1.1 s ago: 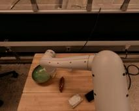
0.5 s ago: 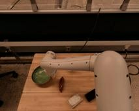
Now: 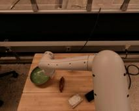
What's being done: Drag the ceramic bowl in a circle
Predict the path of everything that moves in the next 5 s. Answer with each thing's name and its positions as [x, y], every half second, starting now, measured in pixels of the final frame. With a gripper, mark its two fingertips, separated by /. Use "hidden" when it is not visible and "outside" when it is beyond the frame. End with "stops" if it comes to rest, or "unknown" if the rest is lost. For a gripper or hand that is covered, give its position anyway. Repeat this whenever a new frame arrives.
green ceramic bowl: [40, 76] [44, 73] [47, 71] [47, 69] [42, 67] [37, 68] [35, 74] [43, 75] [50, 74] [47, 70] [43, 69]
robot's right gripper: [51, 78]/[50, 78] [52, 78]/[50, 77] [59, 76]/[58, 75] [58, 71]/[58, 71] [54, 68]/[53, 68] [46, 70]/[45, 70] [46, 77]/[45, 76] [54, 81]/[53, 80] [61, 78]/[60, 77] [59, 72]/[58, 72] [52, 72]/[52, 71]

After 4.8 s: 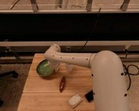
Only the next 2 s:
green ceramic bowl: [46, 68] [40, 71] [43, 75] [49, 74] [50, 69]
robot's right gripper: [55, 71]/[55, 71] [50, 74]/[49, 74] [53, 78]/[52, 78] [60, 77]/[59, 77] [59, 72]/[58, 72]

